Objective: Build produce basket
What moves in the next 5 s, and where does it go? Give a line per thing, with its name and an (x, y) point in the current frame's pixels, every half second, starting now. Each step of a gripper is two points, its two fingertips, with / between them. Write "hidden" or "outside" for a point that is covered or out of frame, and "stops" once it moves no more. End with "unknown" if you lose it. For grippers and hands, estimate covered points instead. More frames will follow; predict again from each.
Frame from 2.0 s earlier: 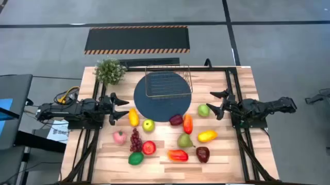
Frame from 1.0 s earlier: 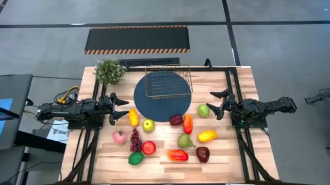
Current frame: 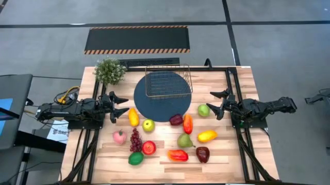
robot's left gripper: (129, 101)/(130, 109) (129, 103)/(127, 111) (132, 103)/(132, 110) (139, 103)/(144, 110) (140, 111)/(144, 118) (128, 103)/(133, 107) (126, 107)/(134, 110) (129, 115)/(138, 116) (134, 116)/(142, 118) (133, 116)/(140, 117) (137, 114)/(143, 116)
robot's right gripper: (207, 104)/(211, 93) (208, 101)/(211, 92) (208, 99)/(211, 92) (208, 100)/(211, 92) (212, 101)/(212, 93) (211, 100)/(219, 94) (207, 105)/(216, 99) stops

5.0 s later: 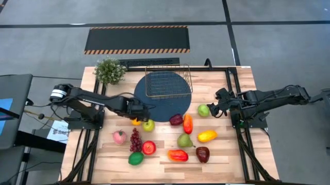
yellow-orange mango: (136, 116) (158, 82) (170, 70) (176, 81) (177, 87) (176, 89) (175, 88) (175, 89) (173, 91) stops
robot's left gripper: (137, 114)/(143, 116) (157, 80)/(163, 81) (168, 71)/(174, 71) (174, 81)/(180, 82) (174, 87)/(180, 88) (173, 89)/(179, 89) (172, 88)/(179, 90) (171, 87)/(178, 90) (170, 88)/(178, 91) (165, 80)/(172, 86) (133, 98)/(142, 105)

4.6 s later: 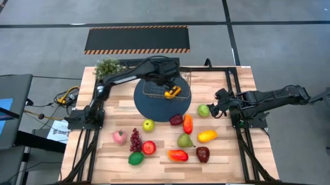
purple grape bunch: (136, 141) (136, 141) (136, 141) (136, 141) (135, 141) (133, 141) (131, 141) (145, 116) (159, 92) (173, 67) (177, 73)
robot's left gripper: (161, 79)/(168, 86) (129, 106)/(137, 114) (131, 131)/(137, 138) (131, 131)/(139, 134) (132, 133)/(140, 137) (134, 133)/(137, 134) (138, 132)/(139, 132) (136, 122)/(137, 122) (156, 86)/(156, 86) (176, 67)/(176, 67) (187, 73)/(187, 73)

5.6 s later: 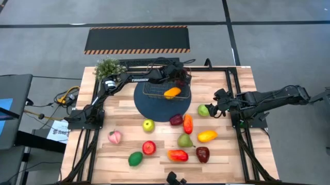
robot's left gripper: (185, 72)/(186, 72) (185, 72)/(190, 74) (183, 72)/(188, 75) (151, 81)/(156, 87) (125, 112)/(129, 119) (109, 129)/(117, 132) (103, 136)/(111, 136) (106, 134)/(114, 134) (107, 132)/(115, 134) (107, 133)/(115, 136) (109, 135)/(121, 135)

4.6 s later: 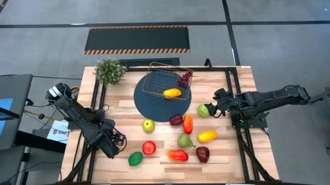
robot's left gripper: (107, 134)/(116, 136) (109, 135)/(121, 135) (109, 135)/(121, 135) (109, 134)/(121, 135) (108, 138)/(120, 138) (110, 134)/(122, 133) (111, 133)/(123, 133) (112, 135)/(123, 136) (114, 136)/(125, 137) (120, 134)/(130, 134) (127, 119)/(137, 121)

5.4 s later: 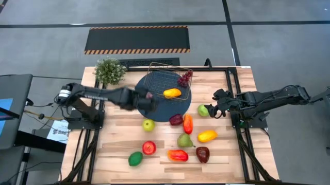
pink peach: (147, 97) hidden (168, 72) (170, 76) (172, 80) stops
robot's left gripper: (142, 94)/(151, 98) (158, 69)/(167, 73) (165, 69)/(173, 73) (167, 74)/(175, 77) (168, 76)/(176, 79) (169, 78)/(177, 81) (169, 78)/(177, 81) (169, 79)/(179, 83) (174, 77)/(182, 84) (148, 93)/(154, 105) (146, 118)/(149, 131)

